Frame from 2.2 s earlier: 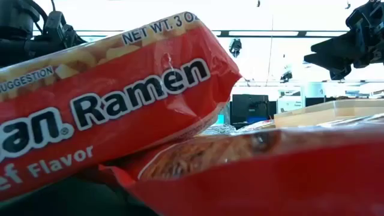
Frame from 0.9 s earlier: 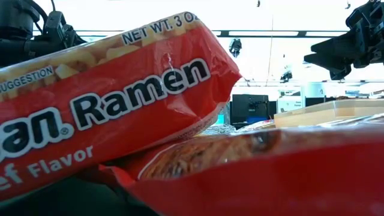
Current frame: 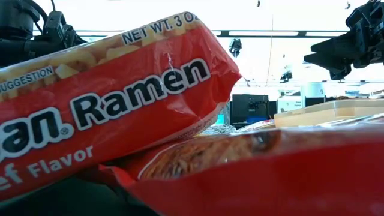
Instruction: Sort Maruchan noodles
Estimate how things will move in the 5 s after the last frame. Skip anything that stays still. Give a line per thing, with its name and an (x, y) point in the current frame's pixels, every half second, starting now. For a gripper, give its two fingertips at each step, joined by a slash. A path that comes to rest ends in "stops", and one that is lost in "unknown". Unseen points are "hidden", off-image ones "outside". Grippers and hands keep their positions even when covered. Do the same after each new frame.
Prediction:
robot's left gripper: (111, 61)/(110, 54) (111, 61)/(110, 54) (111, 61)/(110, 54) (111, 61)/(110, 54) (111, 61)/(110, 54) (111, 61)/(110, 54) (111, 60)/(110, 54) (111, 55)/(109, 48) (118, 66)/(118, 59) (114, 92)/(115, 89) (96, 102)/(103, 102)

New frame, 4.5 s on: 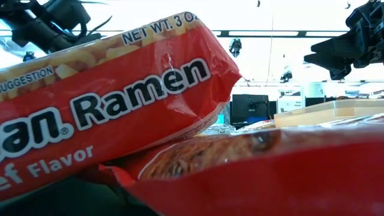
robot's left gripper: (114, 92)/(115, 89) (96, 102)/(103, 102) (80, 116)/(95, 118) (81, 123)/(96, 125) (111, 120)/(123, 119) (78, 117)/(93, 117) (81, 127)/(94, 128) (88, 128)/(99, 130) (88, 129)/(99, 130) (93, 130)/(105, 129) (94, 130)/(104, 129)
robot's right gripper: (312, 62)/(306, 68) (312, 62)/(306, 68) (312, 62)/(306, 68) (312, 62)/(306, 68) (312, 62)/(306, 68) (312, 62)/(306, 68) (312, 62)/(306, 68) (316, 59)/(308, 66) (316, 59)/(308, 64) (313, 32)/(305, 42) (314, 21)/(306, 34)

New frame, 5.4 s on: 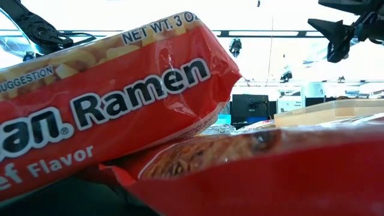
robot's left gripper: (90, 126)/(101, 128) (89, 127)/(101, 128) (91, 133)/(103, 135) (97, 137)/(109, 141) (100, 131)/(111, 134) (122, 123)/(132, 120) (121, 124)/(130, 122) (110, 127)/(119, 127) (110, 136)/(118, 134) (117, 135)/(123, 127) (124, 142)/(131, 135)
robot's right gripper: (314, 13)/(306, 28) (309, 11)/(304, 27) (303, 28)/(303, 42) (303, 16)/(303, 30) (279, 23)/(283, 34) (242, 44)/(248, 52) (199, 56)/(208, 62) (159, 70)/(170, 78) (136, 90)/(149, 99) (139, 103)/(152, 110) (143, 122)/(156, 128)

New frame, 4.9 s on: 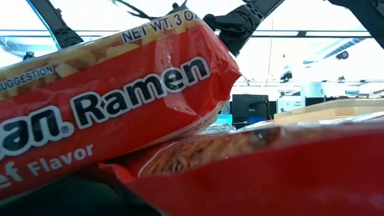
red Maruchan ramen packet: hidden hidden hidden hidden hidden hidden hidden (41, 65) (38, 69) (41, 74) hidden
light blue plastic bin: (204, 124) (207, 124) (208, 124) (208, 124) (217, 124) stops
robot's left gripper: (122, 141)/(130, 134) (128, 141)/(135, 133) (134, 135)/(141, 126) (140, 131)/(145, 124) (142, 128)/(142, 128) (142, 108)/(142, 107) (111, 86)/(111, 86) (56, 62)/(56, 62) (44, 72)/(43, 72) (44, 83)/(44, 83) (46, 90)/(44, 88)
robot's right gripper: (142, 121)/(155, 127) (148, 127)/(161, 132) (149, 131)/(162, 135) (148, 130)/(160, 135) (145, 117)/(157, 122) (151, 82)/(160, 89) (169, 81)/(177, 86) (175, 83)/(183, 87) (176, 83)/(183, 88) (178, 85)/(185, 89) (179, 86)/(185, 89)

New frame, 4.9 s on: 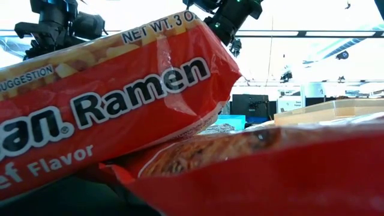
robot's left gripper: (44, 89)/(43, 88) (48, 93)/(45, 88) (105, 81)/(105, 73) (123, 72)/(121, 64) (114, 90)/(112, 84) (99, 120)/(96, 119) (107, 134)/(105, 137) (108, 141)/(107, 146) (110, 140)/(109, 144) (115, 142)/(115, 147) (120, 140)/(121, 145)
robot's right gripper: (179, 86)/(185, 89) (180, 85)/(186, 88) (200, 91)/(209, 91) (197, 97)/(205, 97) (189, 89)/(197, 95) (177, 97)/(189, 105) (170, 95)/(181, 104) (189, 108)/(199, 113) (205, 105)/(216, 111) (181, 105)/(191, 112) (175, 102)/(187, 113)

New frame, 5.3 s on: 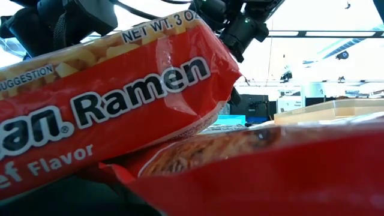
robot's left gripper: (121, 140)/(122, 145) (124, 139)/(125, 144) (125, 139)/(126, 144) (127, 141)/(129, 145) (129, 140)/(131, 145) (137, 137)/(140, 141) (142, 127)/(146, 131) (144, 122)/(149, 125) (143, 82)/(147, 82) (137, 64)/(141, 62) (137, 65)/(141, 64)
robot's right gripper: (178, 103)/(190, 113) (182, 103)/(195, 113) (178, 93)/(191, 108) (181, 98)/(201, 119) (174, 101)/(193, 127) (176, 104)/(191, 125) (181, 110)/(187, 120) (184, 115)/(184, 115) (172, 93)/(172, 93) (177, 83)/(177, 83) (181, 72)/(181, 72)

